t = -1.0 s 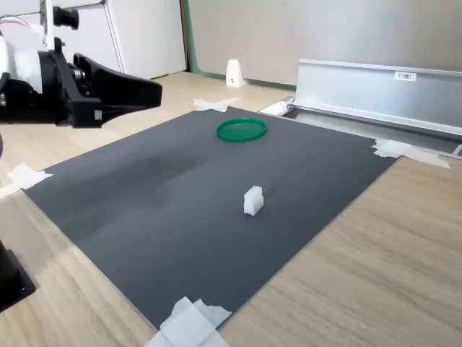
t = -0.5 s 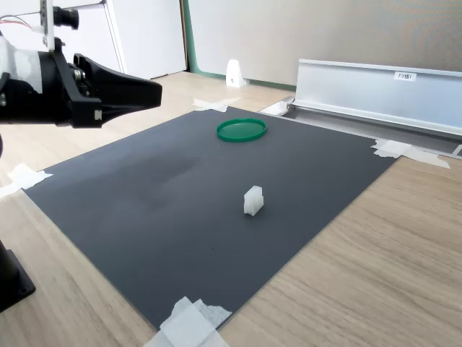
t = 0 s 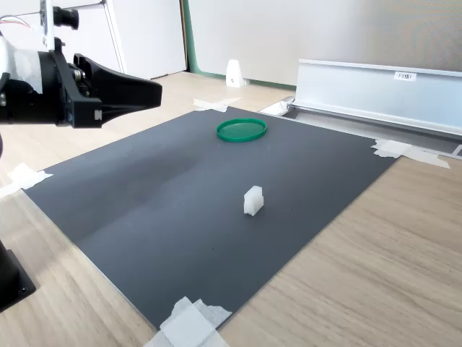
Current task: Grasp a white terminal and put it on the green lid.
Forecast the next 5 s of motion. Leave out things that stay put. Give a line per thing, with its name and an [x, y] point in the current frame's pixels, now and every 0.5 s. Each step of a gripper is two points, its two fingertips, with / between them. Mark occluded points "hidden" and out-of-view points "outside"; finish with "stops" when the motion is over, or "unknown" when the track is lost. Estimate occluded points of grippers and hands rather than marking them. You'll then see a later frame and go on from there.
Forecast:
white terminal block: [253, 200] [253, 200] [253, 200] [253, 200] [253, 200] [253, 200] [253, 200] [253, 200] [253, 200] [253, 200] [248, 162]
black robot gripper: [160, 93]/[161, 96] [160, 93]/[161, 96] [160, 87]/[162, 90] [152, 69]/[156, 71] [154, 86]/[161, 85] [155, 147]/[171, 149] [174, 149]/[214, 153] [196, 165]/[233, 170] [220, 186]/[247, 191] [243, 207]/[261, 212] [240, 169]/[255, 172]

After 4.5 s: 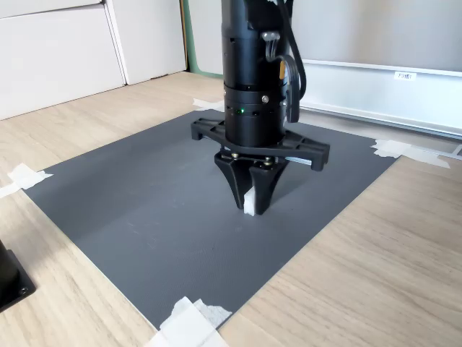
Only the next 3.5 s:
white terminal block: [253, 200] [248, 162] [243, 124] [241, 113] [243, 119] [244, 123] stops
black robot gripper: [243, 207]/[261, 212] [240, 169]/[255, 172] [236, 131]/[249, 132] [233, 117]/[250, 118] [229, 119]/[255, 121] [238, 89]/[260, 91] outside [150, 7]/[154, 9]

